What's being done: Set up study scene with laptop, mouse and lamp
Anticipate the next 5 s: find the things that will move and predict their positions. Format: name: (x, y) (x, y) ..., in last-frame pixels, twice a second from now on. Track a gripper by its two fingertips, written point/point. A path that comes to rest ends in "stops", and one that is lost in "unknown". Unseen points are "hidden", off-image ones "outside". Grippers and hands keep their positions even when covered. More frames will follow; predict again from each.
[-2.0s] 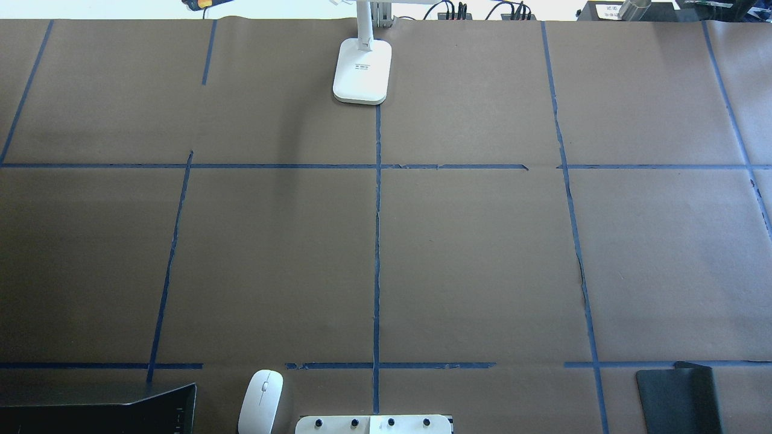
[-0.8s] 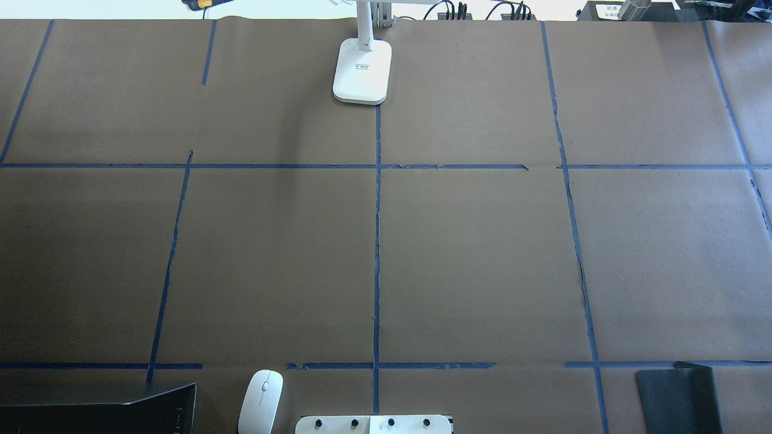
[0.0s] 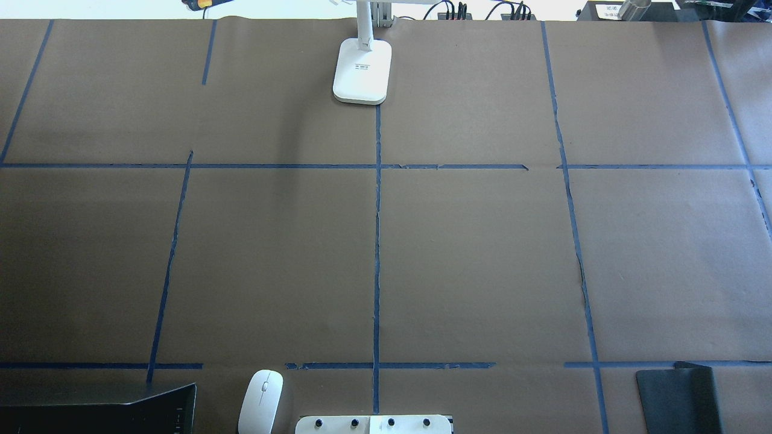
robot's left gripper: outside outside outside/(2, 268) (44, 294)/(27, 351) (79, 344)/(58, 406) (73, 370)/outside (65, 380)/outside (60, 384)/outside (62, 383)/outside (64, 386)/(45, 429) (57, 396)/(52, 408)

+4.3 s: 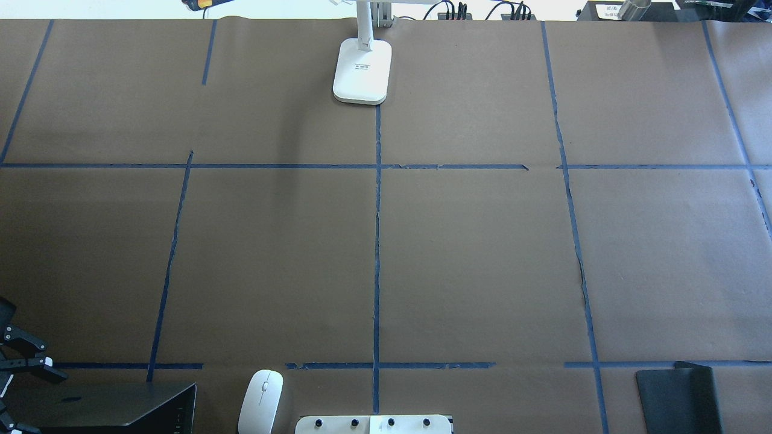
grey laptop: (98, 412) (96, 406) (94, 399) (92, 393) (110, 364) (125, 326) (148, 271) (207, 218) (262, 176) (300, 160) (306, 157)
robot's left gripper: (64, 380)/outside (60, 397)/(54, 412) (46, 386)/(43, 394) (46, 349)/(44, 353) (71, 305)/(70, 308) (94, 242)/(94, 244) (125, 184)/(124, 186) (196, 121)/(196, 123) (281, 89)/(280, 91) (321, 76)/(321, 78) (325, 77)/(326, 82)

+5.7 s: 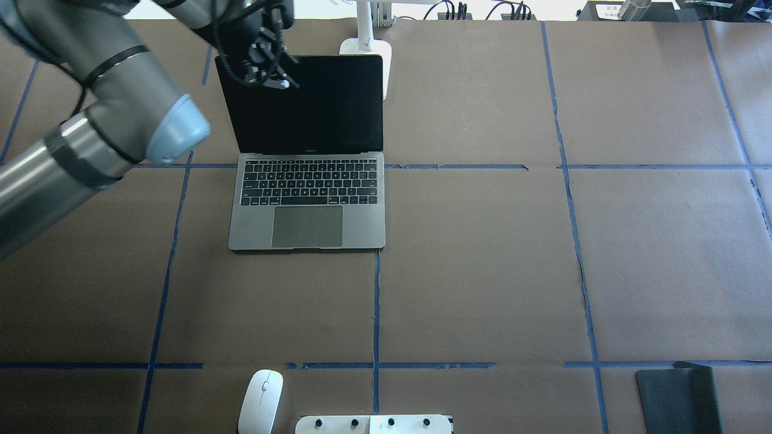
robot's left gripper: (291, 70)/(292, 91) (199, 89)/(202, 130) (95, 125)/(106, 165) outside outside outside outside stops
robot's right gripper: outside outside outside outside (759, 236)/outside (701, 292)/(749, 297) (674, 342)/(720, 347) (677, 371)/(722, 375) (688, 377)/(721, 381) (705, 380)/(712, 381) (698, 379)/(716, 381)

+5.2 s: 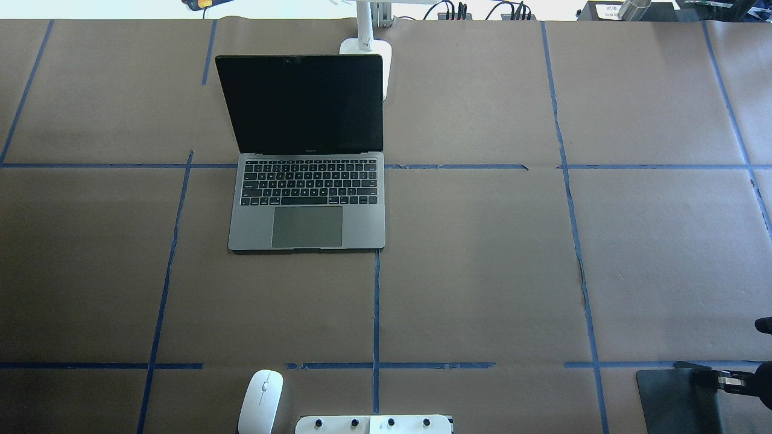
dark mouse pad: (679, 403) (677, 402) (675, 402) (650, 385) (590, 330) (505, 270) (438, 222) (430, 200) (435, 197) stops
robot's left gripper: outside outside outside outside outside outside outside outside outside outside/(1, 196) (43, 230)/(88, 249)
robot's right gripper: (694, 378)/(716, 381) (693, 377)/(711, 379) (696, 376)/(697, 376) (675, 353)/(675, 353) (615, 293)/(615, 293) (516, 221)/(516, 222) (456, 181)/(457, 182) (450, 160)/(454, 161) (457, 143)/(491, 152) (541, 136)/(586, 137) (691, 152)/(738, 138)

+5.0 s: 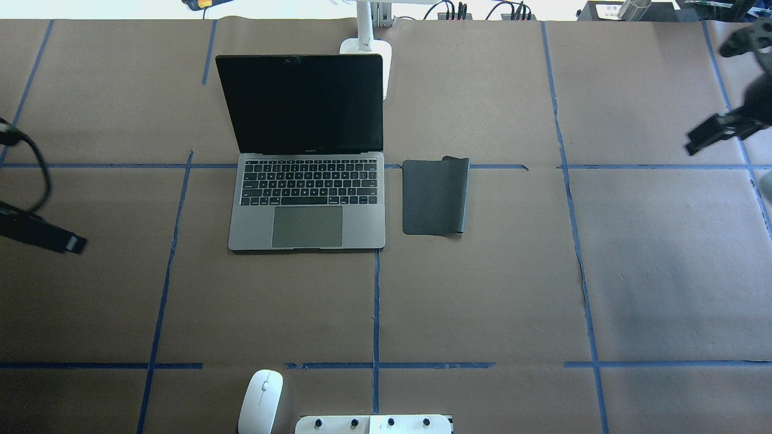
white computer mouse: (261, 403) (261, 403) (261, 403) (261, 403) (261, 403) (261, 399) (263, 387) (310, 327) (369, 264) (422, 221) (454, 194)
robot's left gripper: (43, 230)/(88, 249) (141, 308)/(190, 326) (206, 379)/(254, 398) (235, 401)/(282, 416) (234, 404)/(281, 419) (244, 406)/(275, 415) (249, 392)/(280, 401) (295, 333)/(326, 342) (355, 270)/(386, 275) (409, 224)/(440, 226) (442, 199)/(471, 201)
robot's right gripper: (691, 152)/(738, 138) outside outside outside outside outside outside outside stops

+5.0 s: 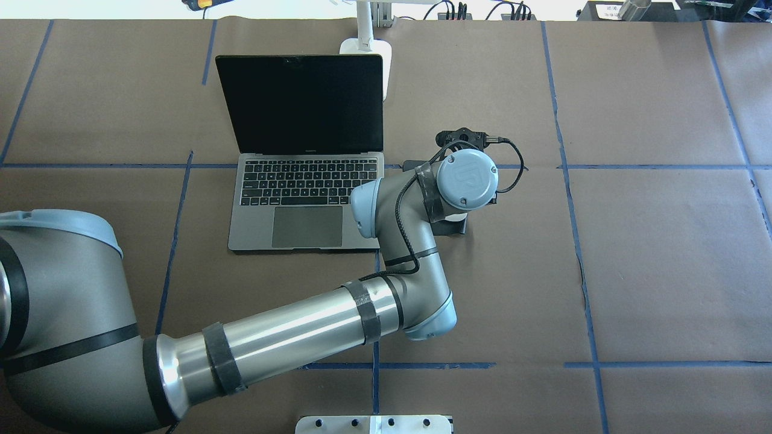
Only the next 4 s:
robot's left gripper: (442, 199)/(471, 201) (438, 180)/(480, 182) (406, 172)/(450, 174) (297, 200)/(342, 214) (132, 197)/(172, 223) outside outside outside outside

